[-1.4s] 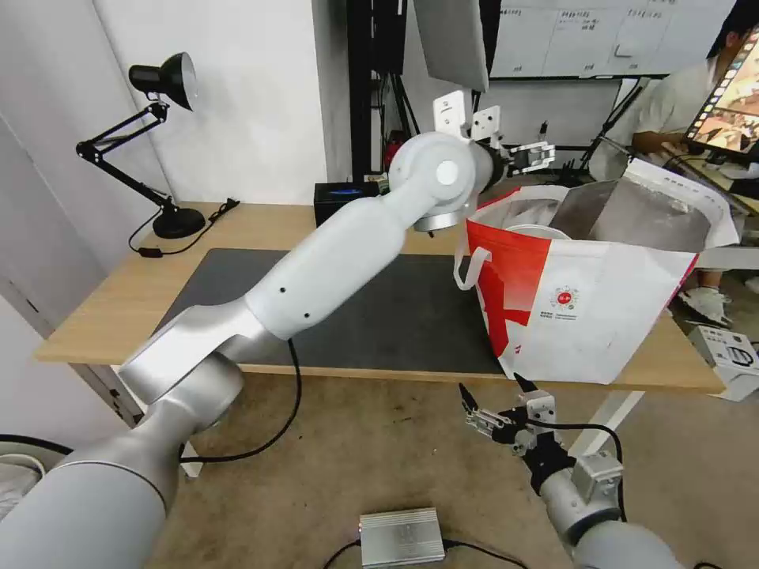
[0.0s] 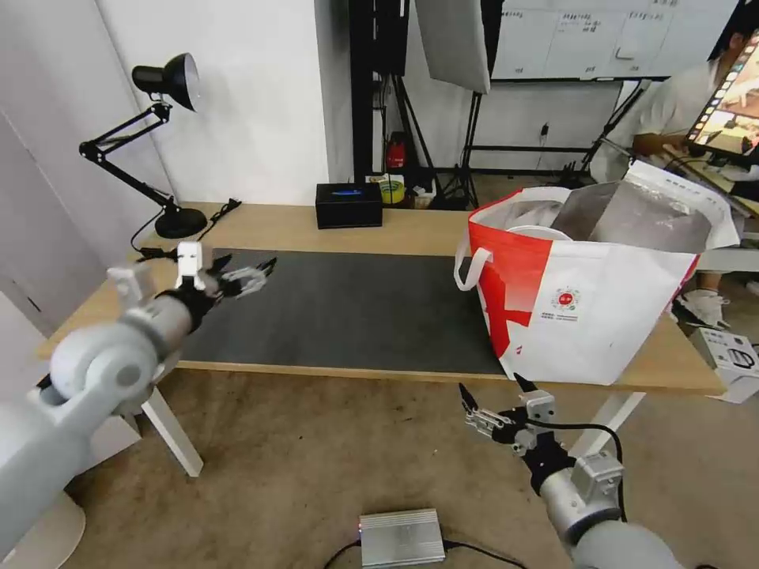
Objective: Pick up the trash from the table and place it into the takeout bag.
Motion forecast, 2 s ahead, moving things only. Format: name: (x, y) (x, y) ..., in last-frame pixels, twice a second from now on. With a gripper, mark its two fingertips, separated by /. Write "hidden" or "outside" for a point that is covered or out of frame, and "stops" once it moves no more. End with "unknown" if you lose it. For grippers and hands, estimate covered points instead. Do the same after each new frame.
robot's left gripper: (228, 258)/(275, 260) (181, 298)/(231, 297) (152, 354)/(204, 348) (154, 368)/(206, 361) (155, 367)/(206, 360)

